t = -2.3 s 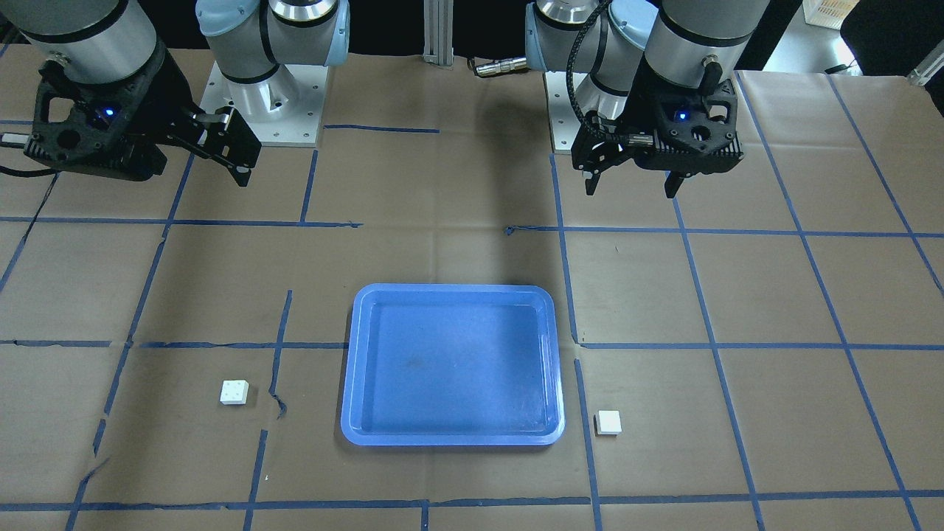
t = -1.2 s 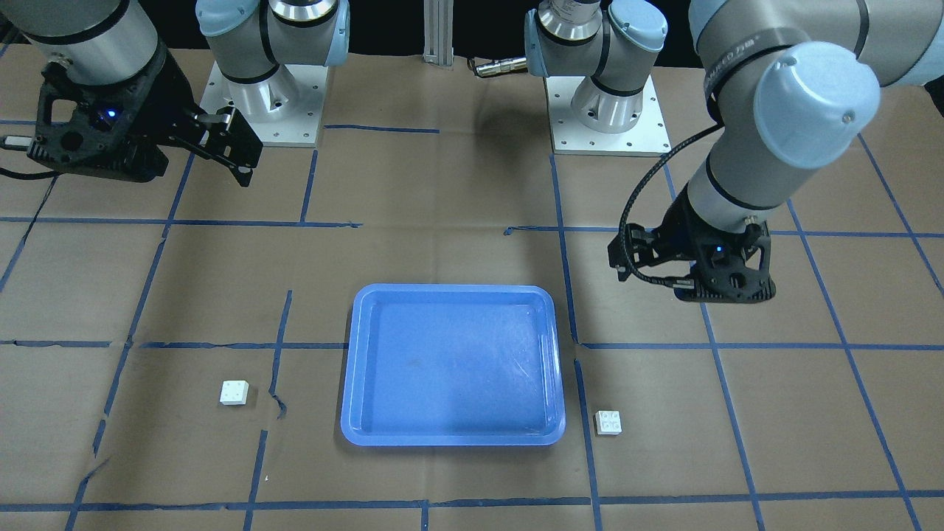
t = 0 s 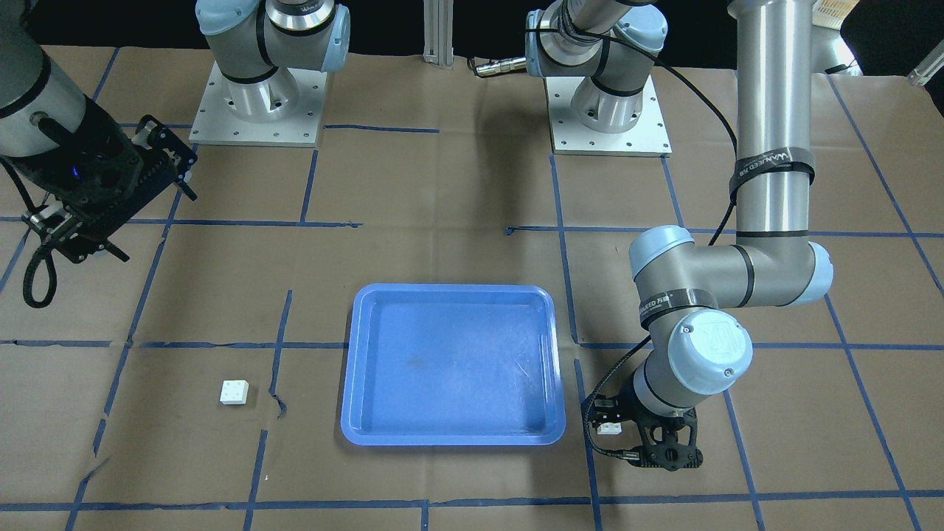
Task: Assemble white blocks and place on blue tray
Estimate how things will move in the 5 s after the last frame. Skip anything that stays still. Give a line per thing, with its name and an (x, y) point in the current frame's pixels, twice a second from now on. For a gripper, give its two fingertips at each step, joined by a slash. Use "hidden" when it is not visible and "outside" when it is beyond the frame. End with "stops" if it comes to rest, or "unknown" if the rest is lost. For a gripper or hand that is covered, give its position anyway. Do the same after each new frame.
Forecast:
white block: (608, 422) (619, 425) (623, 429) (579, 408) (529, 384) (479, 360) (467, 355) stops
white block: (234, 392) (234, 392) (234, 392) (234, 392) (234, 392) (234, 392) (234, 392) (235, 392) (252, 367) (269, 342) (307, 335)
robot's left gripper: (650, 424)/(598, 424) (636, 423)/(603, 423) (634, 428)/(612, 426) (590, 414)/(569, 403) (504, 385)/(494, 367) (474, 368)/(471, 349) (472, 370)/(470, 350) (476, 381)/(469, 334) (490, 341)/(481, 287) (517, 241)/(501, 185) (575, 203)/(523, 161)
robot's right gripper: (190, 199)/(128, 253) (157, 231)/(119, 299) (161, 274)/(136, 337) (203, 321)/(184, 376) (219, 356)/(201, 410) (225, 368)/(210, 422) (236, 368)/(223, 420) (239, 383)/(234, 407) (231, 381)/(226, 402) (244, 345)/(239, 366) (324, 319)/(321, 339)

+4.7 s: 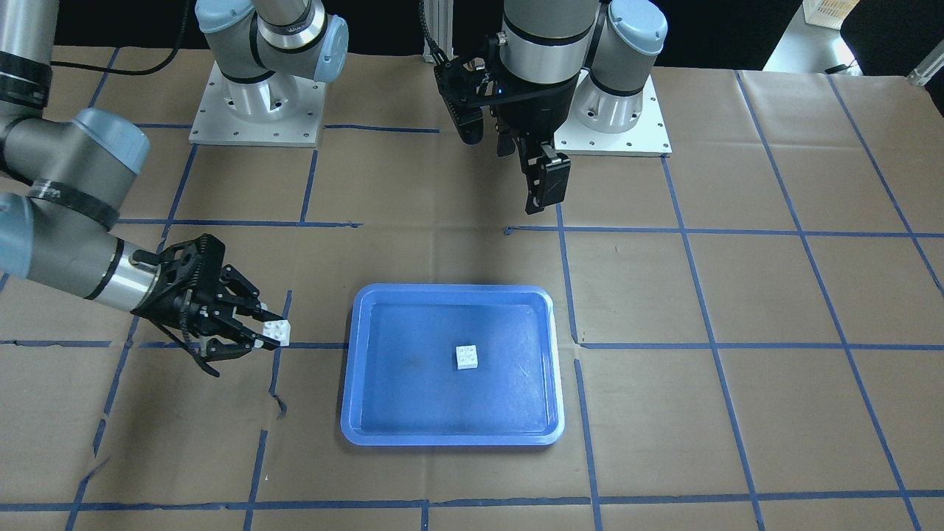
white block: (276, 332) (330, 337) (384, 341) (428, 346) (435, 350) (443, 354) stops
robot's left gripper: (532, 215)/(504, 163) (615, 197)/(549, 166) (675, 174)/(598, 167) (687, 174)/(610, 169) (690, 172)/(612, 168) (694, 172)/(617, 169) stops
robot's right gripper: (278, 327)/(275, 348) (355, 320)/(353, 340) (411, 336)/(407, 355) (433, 339)/(430, 357) (442, 349)/(439, 369) (448, 351)/(445, 370) stops

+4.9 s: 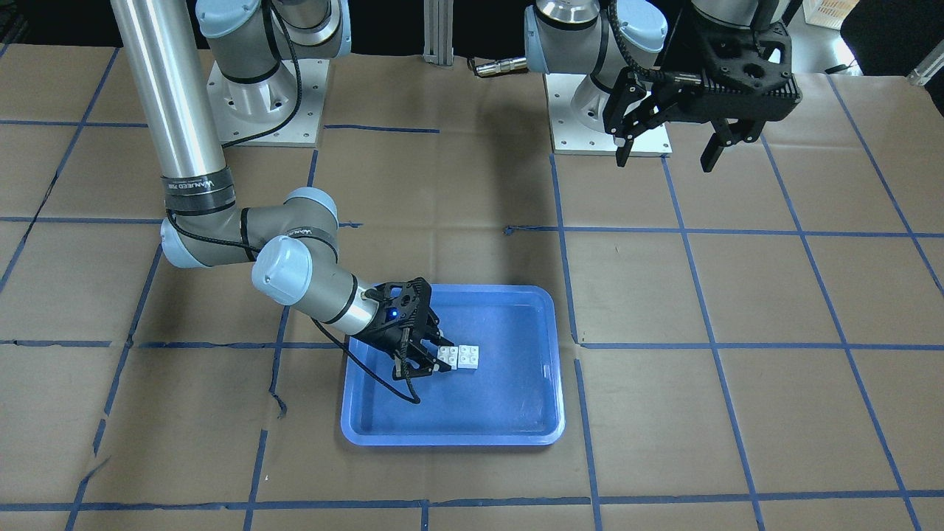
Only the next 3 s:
robot's right gripper: (451, 349)/(448, 368) (451, 348)/(449, 368) (451, 344)/(448, 371) (445, 334)/(431, 384) (412, 316)/(381, 363) (354, 282)/(300, 310) (295, 218)/(228, 224)

